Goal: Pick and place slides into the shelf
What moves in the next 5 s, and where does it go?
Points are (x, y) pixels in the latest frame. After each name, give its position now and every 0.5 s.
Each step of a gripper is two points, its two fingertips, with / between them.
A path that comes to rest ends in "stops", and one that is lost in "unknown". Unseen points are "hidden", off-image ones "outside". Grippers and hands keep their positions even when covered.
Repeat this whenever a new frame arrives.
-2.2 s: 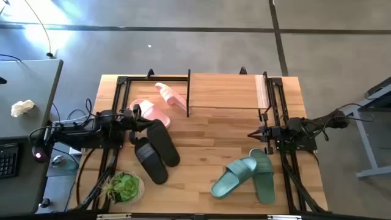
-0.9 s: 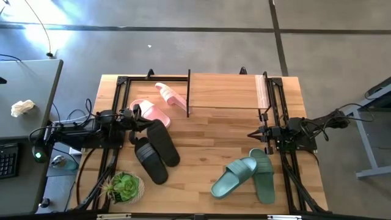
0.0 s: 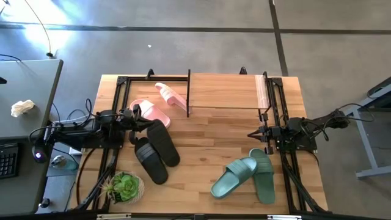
robot's left gripper: (155, 123)/(155, 123) (155, 123)/(155, 123) (155, 123)/(155, 123) (155, 126)/(155, 126) (148, 132)/(148, 132) (150, 128)/(150, 128) (187, 147)/(187, 147) (208, 167)/(208, 167) (222, 171)/(220, 174) (231, 170)/(228, 176) (235, 167)/(232, 172)
robot's right gripper: (247, 136)/(247, 136) (247, 135)/(247, 135) (258, 123)/(258, 123) (263, 127)/(263, 127) (238, 133)/(238, 133) (234, 134)/(234, 134) (236, 135)/(236, 135) (240, 136)/(240, 136) stops

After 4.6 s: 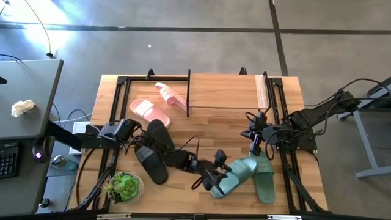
green slide sandal: (234, 177) (234, 177) (234, 177) (234, 176) (233, 174) (228, 169) (214, 151) (204, 133) (202, 126) stops
robot's left gripper: (232, 170)/(229, 176) (234, 166)/(232, 172) (234, 167)/(231, 173) (236, 162)/(234, 168) (235, 163)/(235, 163) (232, 161)/(232, 161) (216, 140)/(216, 140) (200, 118)/(200, 119) (201, 115)/(201, 115) (198, 112)/(198, 112) (196, 112)/(196, 115)

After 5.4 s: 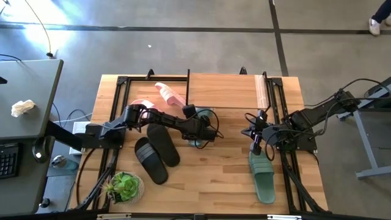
green slide sandal: (262, 175) (262, 175) (262, 175) (262, 175) (262, 175) (262, 175) (262, 175) (262, 175) (262, 175) (259, 171) (256, 167)
robot's left gripper: (193, 112)/(194, 116) (194, 116)/(195, 122) (193, 121)/(195, 128) (193, 164)/(188, 171) (191, 167)/(187, 171) (195, 161)/(192, 164) (193, 147)/(191, 149) (181, 137)/(181, 138) (177, 138)/(177, 139) stops
robot's right gripper: (241, 132)/(241, 132) (242, 133)/(242, 133) (242, 140)/(242, 140) (253, 163)/(253, 163) (261, 170)/(261, 170) (264, 172)/(264, 172) (272, 177)/(272, 177) (272, 181)/(275, 176) (270, 174)/(273, 168) (267, 167)/(269, 161) (263, 155)/(263, 155)

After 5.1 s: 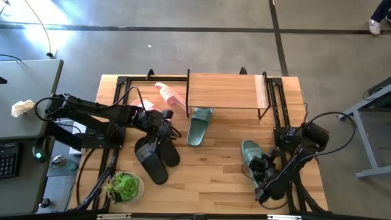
green slide sandal: (256, 166) (244, 155) (232, 143) (224, 133) (218, 123) stops
robot's left gripper: (177, 138)/(177, 139) (176, 138)/(176, 140) (175, 138)/(175, 140) (176, 138)/(175, 140) (176, 136)/(175, 138) (176, 136)/(175, 138) (175, 136)/(175, 138) (171, 130)/(170, 131) (169, 134)/(169, 136) (171, 135)/(171, 137) (171, 137)/(171, 139)
robot's right gripper: (262, 153)/(262, 152) (252, 146)/(252, 146) (236, 131)/(236, 131) (228, 123)/(228, 123) (222, 118)/(222, 118) (220, 118)/(222, 116) (220, 120)/(223, 117) (223, 128)/(225, 124) (228, 149)/(230, 144) (226, 164)/(226, 164) (222, 156)/(222, 156)

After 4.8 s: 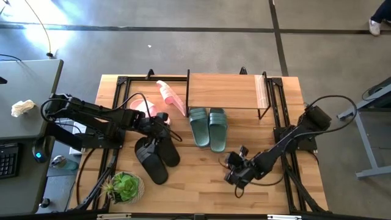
green slide sandal: (199, 124) (199, 124) (199, 124) (199, 124) (199, 124) (199, 124) (199, 122) (199, 116) (200, 108) stops
green slide sandal: (218, 127) (217, 121) (216, 115) (216, 109) (216, 108) stops
robot's right gripper: (224, 161)/(224, 161) (221, 149)/(221, 149) (220, 137)/(220, 137) (221, 131)/(221, 131) (217, 149)/(217, 149) (206, 156)/(206, 156) (202, 147)/(202, 147) (201, 137)/(201, 137) (201, 129)/(201, 129) (199, 130)/(199, 130) (218, 132)/(218, 132)

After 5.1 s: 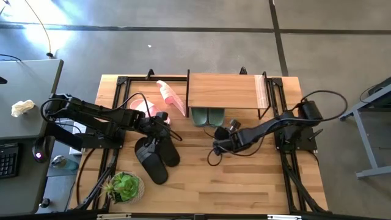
robot's left gripper: (171, 137)/(171, 138) (171, 137)/(171, 138) (171, 136)/(171, 137) (171, 124)/(171, 126) (163, 105)/(164, 106) (154, 105)/(155, 106) (149, 107)/(150, 108) (148, 111)/(149, 112) (148, 112)/(149, 113) (145, 109)/(146, 111) (143, 108)/(149, 113)
robot's right gripper: (220, 133)/(220, 133) (227, 128)/(227, 128) (223, 124)/(223, 124) (223, 123)/(223, 123) (221, 127)/(221, 127) stops

